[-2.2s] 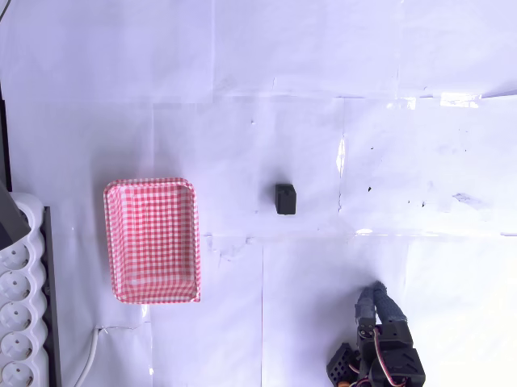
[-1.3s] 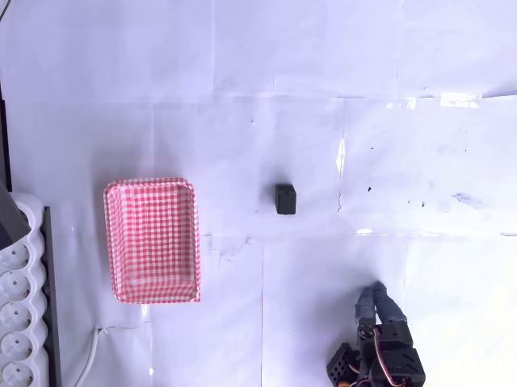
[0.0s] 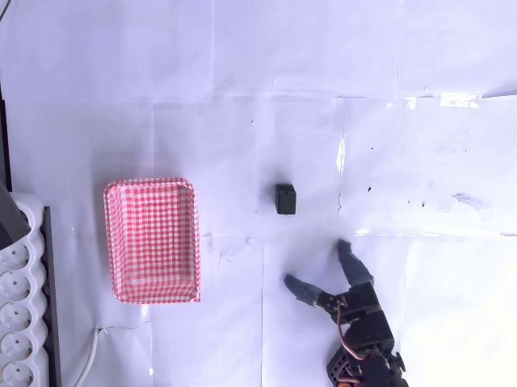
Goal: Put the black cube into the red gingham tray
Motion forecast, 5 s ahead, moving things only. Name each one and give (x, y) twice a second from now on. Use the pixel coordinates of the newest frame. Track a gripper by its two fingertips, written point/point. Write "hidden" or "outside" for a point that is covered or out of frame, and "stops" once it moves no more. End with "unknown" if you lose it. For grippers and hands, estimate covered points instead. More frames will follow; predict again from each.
black cube: (285, 199) (285, 199) (285, 199) (285, 199) (285, 199) (285, 199) (285, 197) (289, 192) (285, 193) (261, 219) (214, 231)
robot gripper: (286, 277)/(342, 241) (275, 262)/(331, 224) (266, 231)/(323, 194) (256, 221)/(313, 182) (248, 215)/(304, 175) (242, 211)/(297, 170) (246, 203)/(295, 167) (269, 181)/(298, 165) (266, 184)/(295, 169) (240, 219)/(274, 207) (193, 238)/(227, 218)

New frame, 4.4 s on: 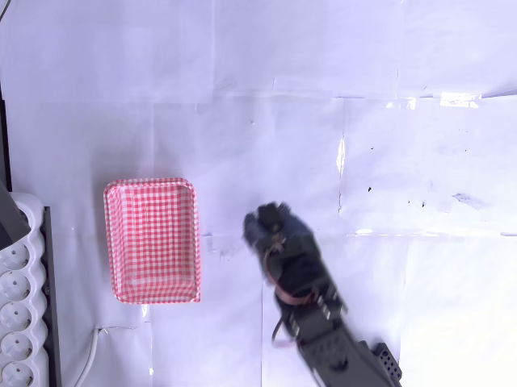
black cube: (271, 217) (224, 229) (177, 240) (145, 237) (150, 234) stops
robot gripper: (250, 215)/(284, 205) (202, 234)/(236, 216) (155, 253)/(189, 227) (120, 271)/(158, 232) (164, 266)/(192, 237) (278, 260)/(288, 249) (362, 275)/(373, 268) (367, 287)/(378, 282) stops

